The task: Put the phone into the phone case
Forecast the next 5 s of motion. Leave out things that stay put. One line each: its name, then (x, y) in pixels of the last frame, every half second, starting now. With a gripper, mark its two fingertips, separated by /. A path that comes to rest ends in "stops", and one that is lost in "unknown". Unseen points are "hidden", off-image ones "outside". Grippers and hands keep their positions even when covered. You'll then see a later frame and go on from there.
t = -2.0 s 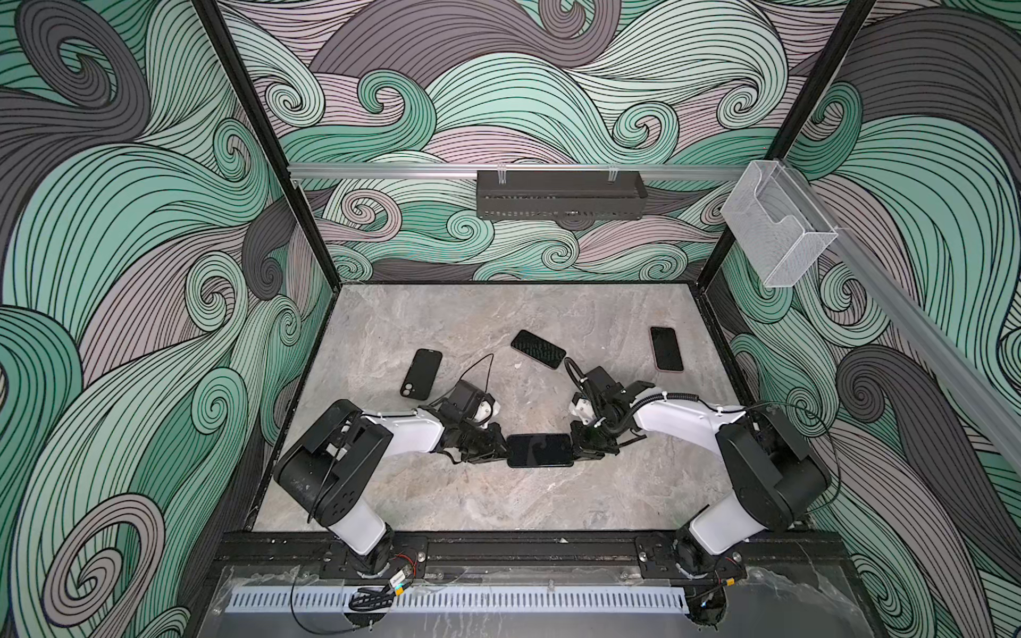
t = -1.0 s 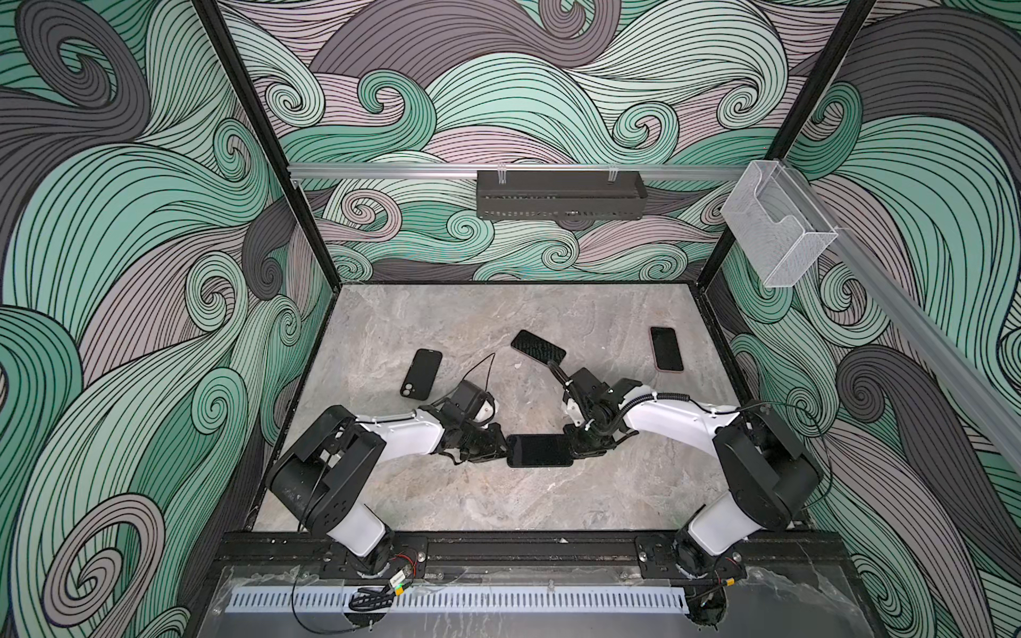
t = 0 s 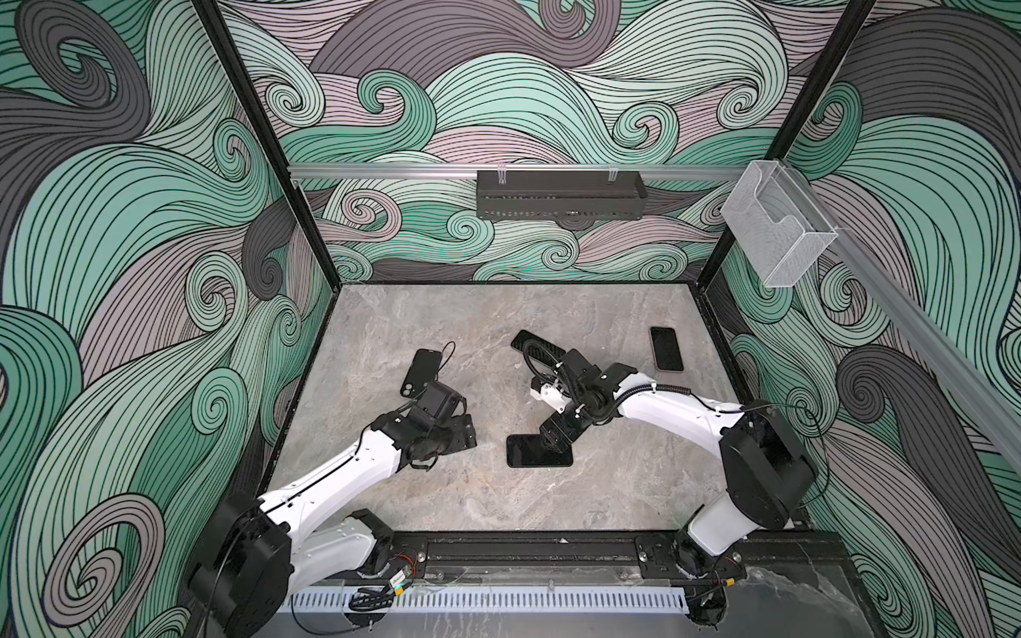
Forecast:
black phone in case: (539, 450) (539, 450) (539, 450) (539, 449) (539, 447) (559, 413) (590, 365) (614, 349) (627, 348) stops
robot's left gripper: (441, 443)/(474, 433) (396, 448)/(436, 430) (389, 453)/(430, 433) (388, 455)/(429, 436) (387, 454)/(428, 435) (397, 442)/(438, 428) (406, 427)/(448, 418) (406, 428)/(448, 420) (406, 428)/(448, 420) (405, 429)/(447, 421) (395, 425)/(437, 411)
robot's right gripper: (544, 445)/(565, 424) (539, 456)/(550, 421) (542, 471)/(544, 433) (543, 466)/(544, 431) (542, 461)/(544, 433) (550, 419)/(566, 398) (580, 368)/(604, 359) (605, 350)/(630, 349) (616, 350)/(641, 352) (617, 350)/(642, 351) (617, 347)/(651, 348)

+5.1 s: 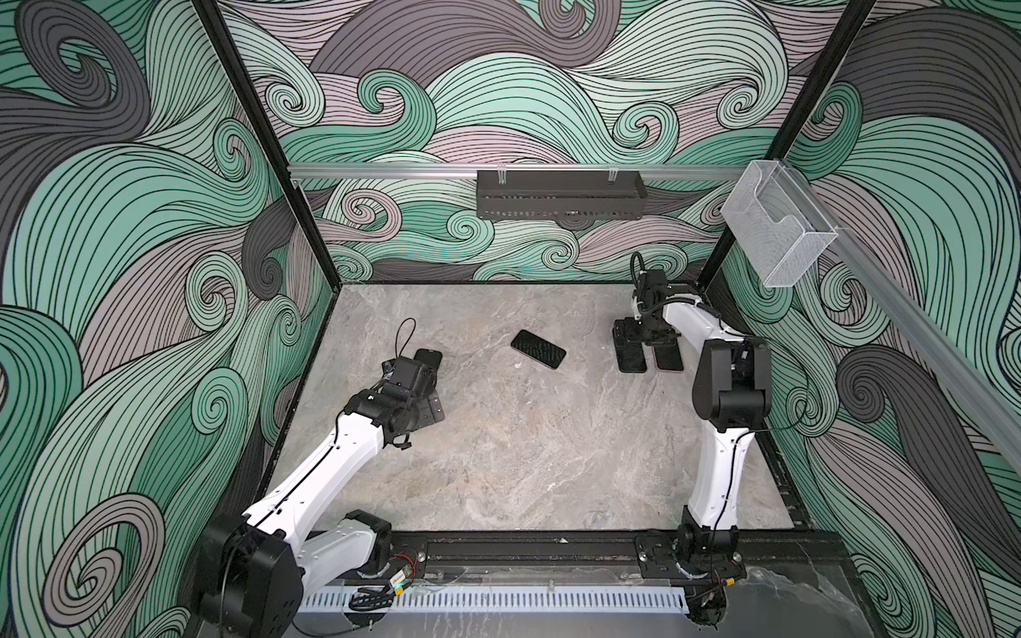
black phone case: (421, 373) (421, 373) (421, 373) (421, 373) (431, 376) (442, 383) (475, 392) (503, 415) (520, 429) stops
robot's left gripper: (392, 424)/(432, 408) (386, 414)/(414, 392) (397, 404)/(412, 389) (405, 402)/(415, 392) (410, 397)/(410, 397) (415, 397)/(416, 397) (444, 395)/(445, 395) (480, 411)/(481, 411) (488, 430)/(489, 430) (473, 422)/(504, 419) (440, 413)/(482, 411)
robot's right gripper: (618, 343)/(653, 344) (592, 362)/(625, 353) (578, 379)/(611, 365) (581, 392)/(613, 379) (581, 391)/(613, 377) (582, 391)/(615, 378) (582, 392)/(616, 378) (581, 392)/(615, 378) (578, 398)/(611, 385) (563, 380)/(591, 362) (544, 362)/(567, 343)

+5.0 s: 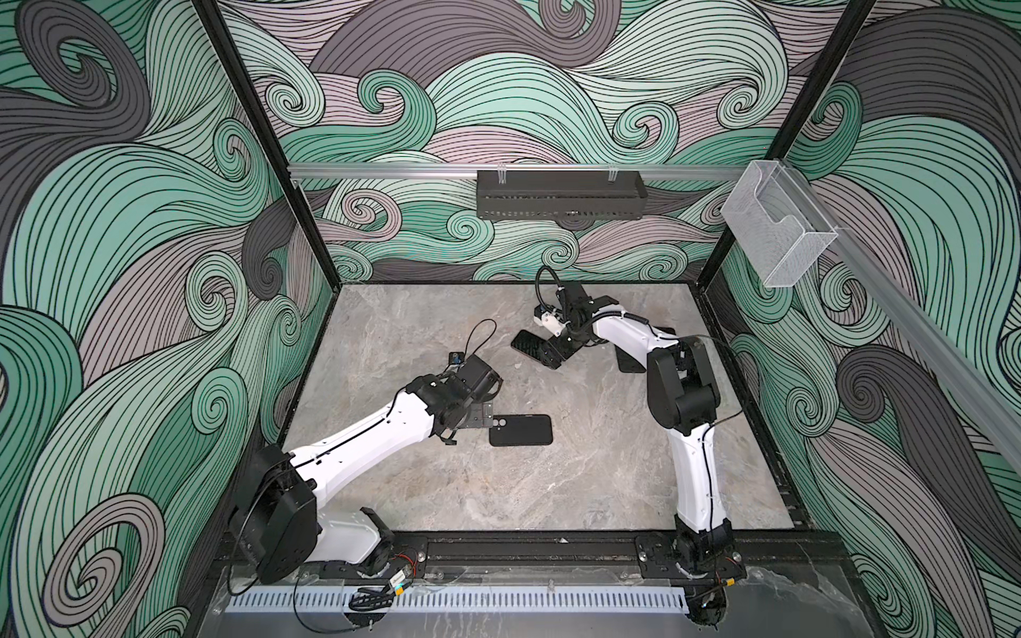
black smartphone: (538, 348) (538, 349) (538, 351) (538, 355) (539, 361) (535, 366) (526, 376) (518, 381) (518, 381) (514, 372) (510, 345)
robot's left gripper: (440, 413)/(482, 411) (417, 418)/(462, 417) (410, 415)/(455, 413) (417, 418)/(461, 418) (434, 408)/(472, 400) (462, 391)/(490, 382) (488, 378)/(502, 371) (496, 373)/(500, 371) (497, 373)/(498, 372) (492, 361)/(494, 360) (484, 341)/(486, 340)
robot's right gripper: (544, 362)/(567, 343) (533, 363)/(554, 344) (531, 360)/(548, 343) (532, 359)/(546, 345) (532, 367)/(548, 353) (527, 376)/(543, 361) (519, 390)/(535, 372) (510, 397)/(525, 377) (512, 398)/(528, 377) (529, 395)/(553, 373) (534, 354)/(548, 354)

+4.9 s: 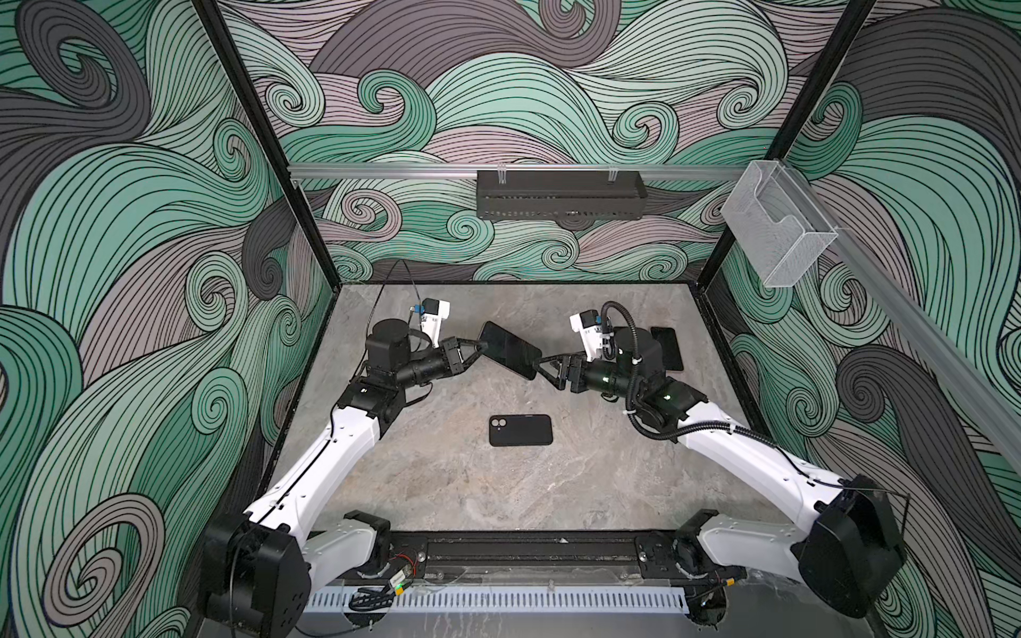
black smartphone: (510, 349) (511, 327) (513, 318) (517, 313) (515, 314) (528, 330) (536, 378) (533, 409) (529, 419) (525, 419) (519, 419)
robot's left gripper: (485, 346)/(486, 345) (482, 327)/(483, 326) (483, 320)/(484, 319) (484, 315)/(485, 315) (485, 319)/(486, 315) (473, 351)/(486, 342) (463, 400)/(483, 389) (469, 426)/(491, 417) (481, 431)/(497, 425) (486, 433)/(498, 428) (490, 433)/(499, 429)
robot's right gripper: (534, 363)/(550, 361) (540, 336)/(549, 340) (537, 327)/(540, 329) (541, 322)/(541, 323) (542, 321)/(542, 322) (551, 334)/(552, 335) (555, 376)/(557, 376) (553, 404)/(555, 405) (548, 414)/(550, 415) (544, 414)/(545, 415) (537, 415)/(539, 416)

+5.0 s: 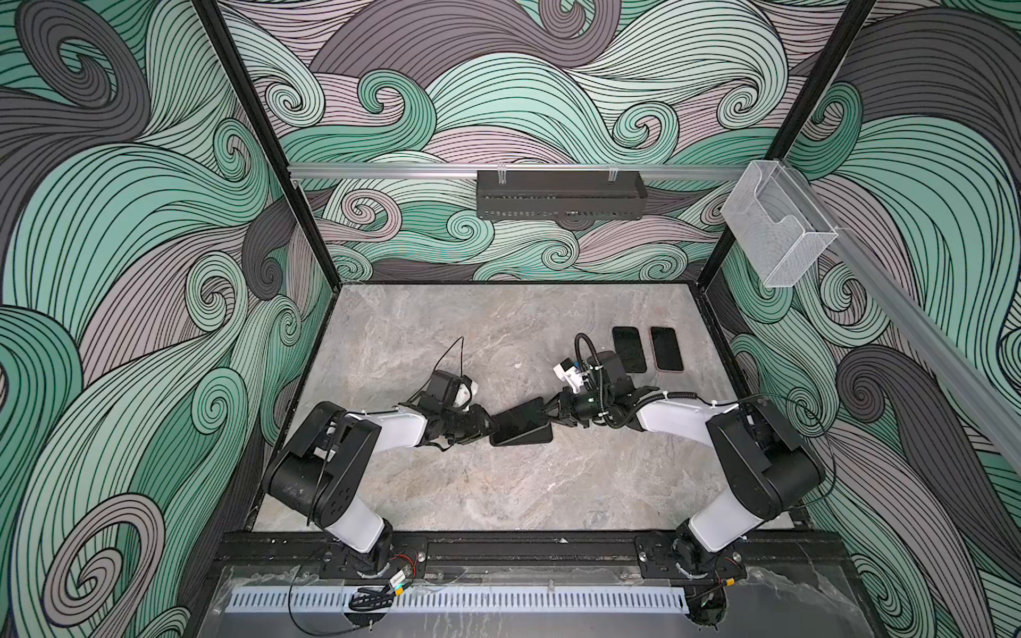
robot's right gripper: (537, 415)/(538, 416) (536, 416)/(537, 417) (543, 429)/(549, 431) (550, 433)/(562, 434) (559, 441)/(565, 441) stops

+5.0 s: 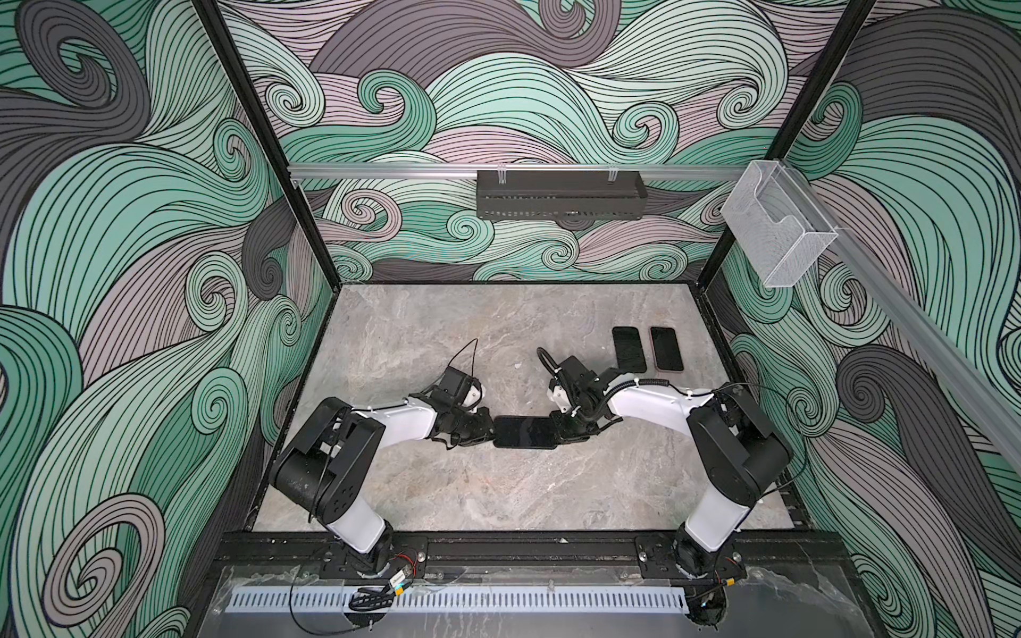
robot's left gripper: (492, 437)/(500, 435) (487, 416)/(500, 413) (490, 417)/(498, 415) (494, 426)/(498, 425) stops
robot's right gripper: (554, 442)/(562, 441) (557, 418)/(565, 417) (554, 421)/(559, 420) (552, 423)/(556, 423) stops

